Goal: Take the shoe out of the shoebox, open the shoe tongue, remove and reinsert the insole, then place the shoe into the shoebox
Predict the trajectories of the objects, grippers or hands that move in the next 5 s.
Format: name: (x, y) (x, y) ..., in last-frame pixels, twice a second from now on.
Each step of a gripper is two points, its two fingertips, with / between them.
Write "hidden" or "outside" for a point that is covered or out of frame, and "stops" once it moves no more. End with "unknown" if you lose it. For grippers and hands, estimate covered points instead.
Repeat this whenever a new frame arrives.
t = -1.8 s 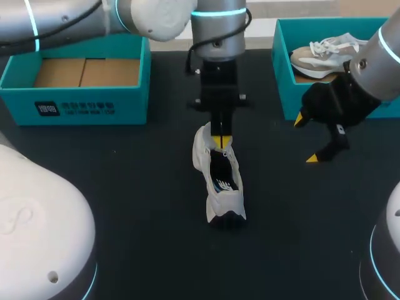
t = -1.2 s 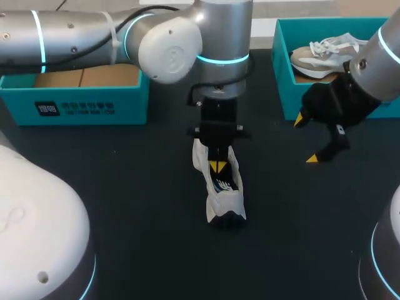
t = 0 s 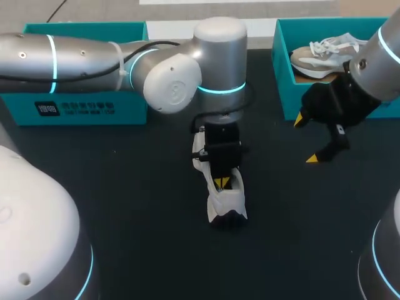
robot's left gripper: (220, 186)/(220, 186) (223, 185)/(223, 185) (232, 202)/(232, 202) (235, 202)/(234, 202) (227, 190)/(226, 190) (224, 187)/(224, 187) (222, 177)/(222, 177) (221, 173)/(216, 174) (233, 168)/(205, 175) (233, 165)/(201, 169) (234, 143)/(201, 148)

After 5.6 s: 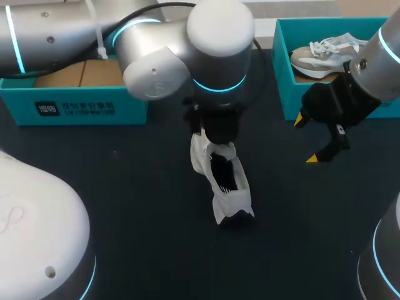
robot's left gripper: (227, 128)/(199, 134) (222, 138)/(211, 140) (222, 153)/(214, 155) (224, 161)/(216, 163) (226, 170)/(221, 171) (227, 164)/(211, 171) (230, 166)/(199, 184) (219, 175)/(200, 205) (216, 174)/(214, 208) (225, 184)/(238, 209) (229, 191)/(242, 218)

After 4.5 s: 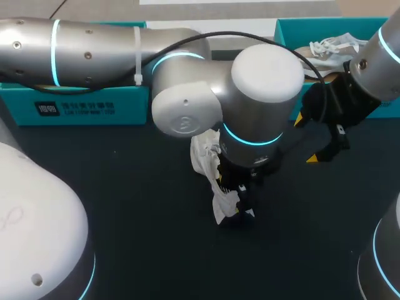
white sneaker with black logo: (222, 176) (222, 176) (222, 176) (219, 174) (214, 167) (209, 142) (208, 107) (209, 86) (194, 76) (158, 56) (111, 42)
robot's left gripper: (225, 184)/(238, 209) (229, 191)/(242, 218) (236, 196)/(245, 223) (236, 212)/(240, 225) (231, 215)/(233, 221) (220, 184)/(221, 190) (212, 148)/(212, 153) (213, 124)/(212, 129) (194, 110)/(193, 115) (146, 88)/(144, 92) (94, 75)/(91, 79)

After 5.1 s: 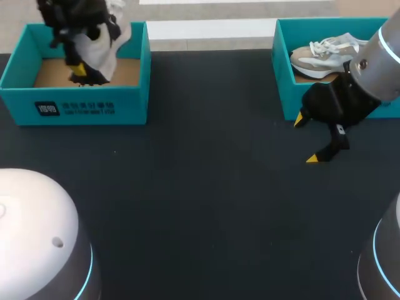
white sneaker with black logo: (101, 39) (57, 36) (37, 32) (29, 29) (11, 22) (14, 25) (16, 28) (23, 26) (34, 35) (41, 49) (51, 49)
robot's left gripper: (84, 73)/(81, 77) (35, 65)/(31, 68) (16, 61)/(11, 65) (15, 60)/(11, 63) outside outside outside outside outside outside outside

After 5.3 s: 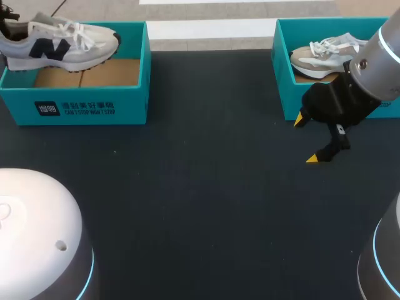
white sneaker with black logo: (57, 46) (66, 51) (73, 63) (74, 74) (74, 85) (75, 89) stops
robot's left gripper: (5, 49)/outside (16, 55)/(9, 55) (24, 67)/(17, 66) (24, 79)/(18, 79) (26, 92)/(19, 92) (29, 100)/(23, 99) (35, 103)/(21, 101) (39, 98)/(19, 96) (34, 87)/(11, 85) (24, 68)/(0, 67) (8, 55)/outside

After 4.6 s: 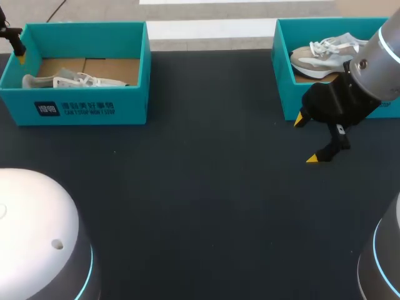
robot's left gripper: (21, 65)/outside (7, 53)/outside (2, 53)/outside stops
robot's right gripper: (310, 163)/(299, 131) (310, 149)/(305, 117) (324, 106)/(334, 81) (316, 102)/(339, 83) (339, 72)/(370, 63) (359, 34)/(393, 37) (356, 30)/(389, 34) (358, 30)/(391, 34) (369, 33)/outside (368, 35)/(398, 37) (368, 42)/(387, 43)

